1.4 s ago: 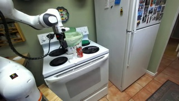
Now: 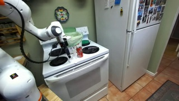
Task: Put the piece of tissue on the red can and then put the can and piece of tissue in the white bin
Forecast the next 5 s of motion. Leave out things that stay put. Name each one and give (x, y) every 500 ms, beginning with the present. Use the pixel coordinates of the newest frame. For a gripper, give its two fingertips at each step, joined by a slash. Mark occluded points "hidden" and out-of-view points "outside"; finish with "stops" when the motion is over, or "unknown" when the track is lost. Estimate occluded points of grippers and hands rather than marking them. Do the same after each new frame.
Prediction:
white tissue: (74, 59) (74, 59) (74, 59) (74, 58) (74, 56) (77, 51) (80, 47) (81, 45) (80, 46) (80, 47) (80, 48)
gripper: (70, 58)/(69, 56) (72, 57)/(70, 55) (73, 58)/(72, 57) (72, 57)/(72, 57) (69, 53)/(69, 53) (74, 43)/(74, 43) (76, 43)/(76, 43) (80, 42)/(80, 42) (78, 43)/(78, 43) (79, 44)/(79, 44) (79, 46)/(79, 46)

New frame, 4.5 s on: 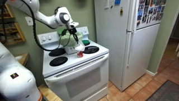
gripper: (79, 44)/(79, 44) (79, 46)/(79, 46) (80, 47)/(80, 47) (80, 47)/(80, 46) (81, 46)/(81, 46) (81, 46)/(81, 46) (81, 47)/(81, 47) (81, 47)/(80, 46) (81, 47)/(80, 45) (81, 46)/(80, 44) (81, 45)/(81, 44)

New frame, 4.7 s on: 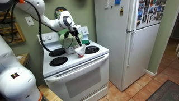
gripper: (81, 46)/(80, 44) (81, 44)/(81, 43) (79, 46)/(79, 46) (80, 47)/(80, 46) (81, 44)/(81, 44) (81, 47)/(81, 47) stops

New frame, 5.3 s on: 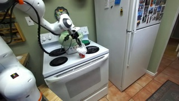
white tissue: (82, 49) (82, 49) (83, 49) (84, 49) (84, 49) (84, 49) (84, 49) (84, 49) (84, 48) (84, 38) (81, 25)
red soda can: (82, 53) (82, 53) (82, 53) (82, 53) (82, 53) (82, 53) (82, 53) (82, 53) (82, 52) (82, 43) (80, 31)
gripper: (82, 48)/(82, 48) (82, 48)/(82, 48) (83, 47)/(82, 46) (83, 46)/(82, 45) (82, 46)/(81, 44) (81, 47)/(81, 45) (81, 49)/(81, 47) (82, 49)/(81, 47) (81, 49)/(81, 48) (82, 38)/(82, 39) (78, 25)/(77, 26)

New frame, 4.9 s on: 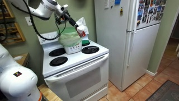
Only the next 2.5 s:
white tissue: (81, 25) (76, 21) (75, 28) hidden hidden hidden
red soda can: (81, 32) (75, 27) (73, 33) hidden hidden hidden
gripper: (79, 27)/(78, 28) (74, 23)/(71, 23) (73, 29)/(71, 28) (71, 32)/(68, 31) (70, 31)/(67, 30) (69, 29)/(69, 29)

